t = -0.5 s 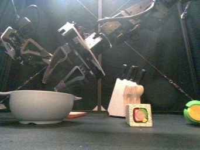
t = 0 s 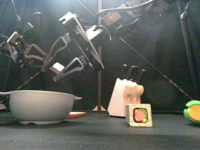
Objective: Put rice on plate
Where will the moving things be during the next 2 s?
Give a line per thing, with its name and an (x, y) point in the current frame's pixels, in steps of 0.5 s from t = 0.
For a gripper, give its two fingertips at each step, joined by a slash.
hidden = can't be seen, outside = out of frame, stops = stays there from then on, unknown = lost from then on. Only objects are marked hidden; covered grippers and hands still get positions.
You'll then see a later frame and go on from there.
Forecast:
white rice block: (57, 68) (58, 83) (65, 101) (68, 110) hidden
left gripper: (53, 67)/(57, 68) (57, 78)/(55, 82) (61, 97)/(64, 97) (63, 106)/(67, 105) (60, 107)/(67, 104)
right gripper: (43, 71)/(54, 80) (42, 50)/(53, 61) (55, 40)/(64, 53) (61, 42)/(70, 54) (61, 42)/(70, 54)

